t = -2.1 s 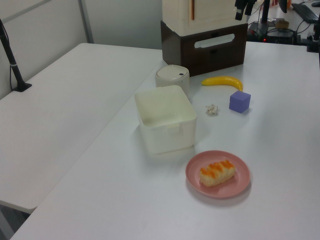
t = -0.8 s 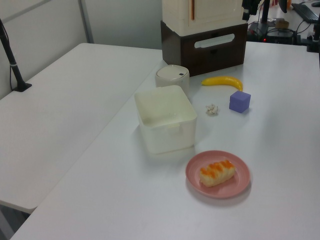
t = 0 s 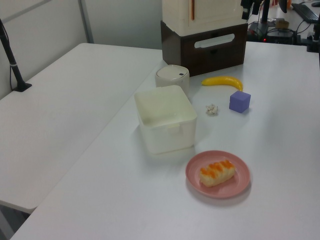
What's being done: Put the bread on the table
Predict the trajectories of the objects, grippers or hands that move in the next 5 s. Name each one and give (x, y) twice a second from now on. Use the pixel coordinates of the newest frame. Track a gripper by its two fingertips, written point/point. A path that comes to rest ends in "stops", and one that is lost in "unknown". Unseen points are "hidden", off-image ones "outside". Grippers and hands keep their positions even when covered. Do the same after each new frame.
gripper: (255, 15)/(245, 20) (258, 12)/(248, 16) (260, 11)/(251, 17) (262, 15)/(257, 24) (245, 34)/(247, 44) (226, 75)/(237, 89) (216, 121)/(232, 137) (219, 140)/(236, 157) (217, 151)/(233, 168) (223, 157)/(236, 169) (229, 163)/(232, 165)

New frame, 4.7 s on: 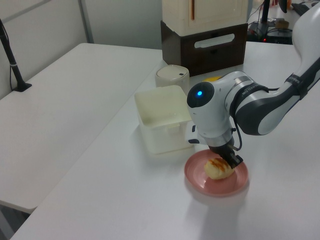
bread roll with orange topping: (219, 169) (219, 168) (215, 157) (218, 129) (229, 113) (237, 114) (241, 120) (242, 123) stops
gripper: (227, 161)/(234, 167) (229, 163)/(232, 165) (226, 154)/(227, 155) (226, 126)/(227, 128) (242, 107)/(243, 108) (250, 110)/(251, 111) (254, 119)/(255, 120) (255, 114)/(258, 120) (245, 100)/(250, 114) (231, 42)/(225, 51) (243, 11)/(234, 17)

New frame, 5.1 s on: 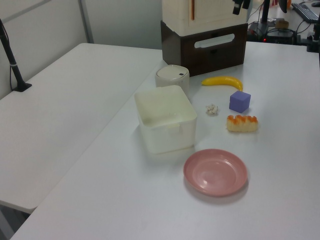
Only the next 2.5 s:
gripper: (246, 10)/(237, 15) (249, 11)/(238, 16) (252, 13)/(241, 18) stops

